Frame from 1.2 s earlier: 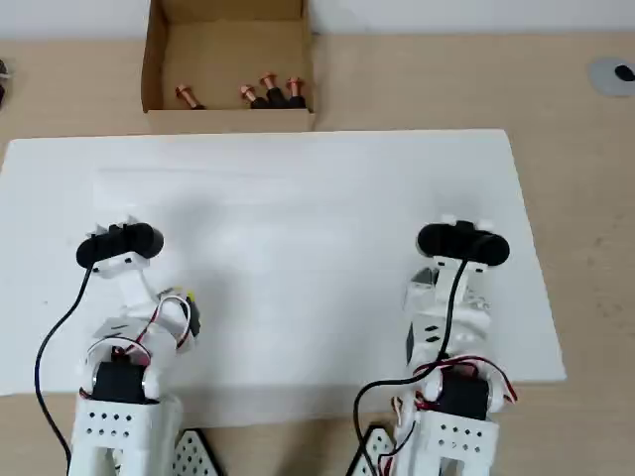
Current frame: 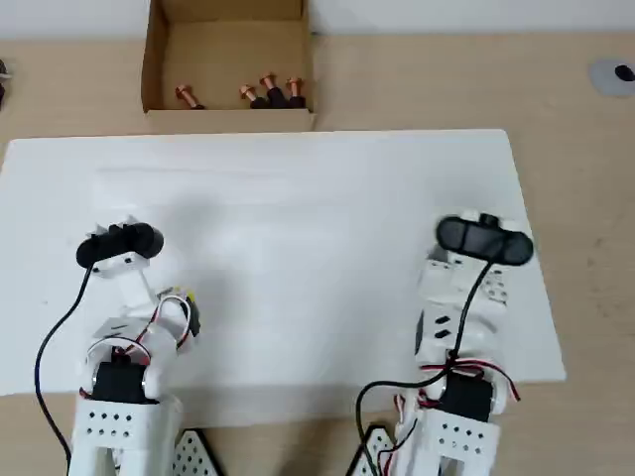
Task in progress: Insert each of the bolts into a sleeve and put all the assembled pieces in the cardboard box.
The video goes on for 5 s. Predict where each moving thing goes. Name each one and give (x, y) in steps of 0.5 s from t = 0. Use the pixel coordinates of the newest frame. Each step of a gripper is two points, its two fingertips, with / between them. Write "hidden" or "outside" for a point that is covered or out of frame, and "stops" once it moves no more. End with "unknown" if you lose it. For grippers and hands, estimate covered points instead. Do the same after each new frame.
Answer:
right gripper: (450, 246)/(440, 244) (450, 268)/(441, 266) (446, 283)/(437, 281) stops

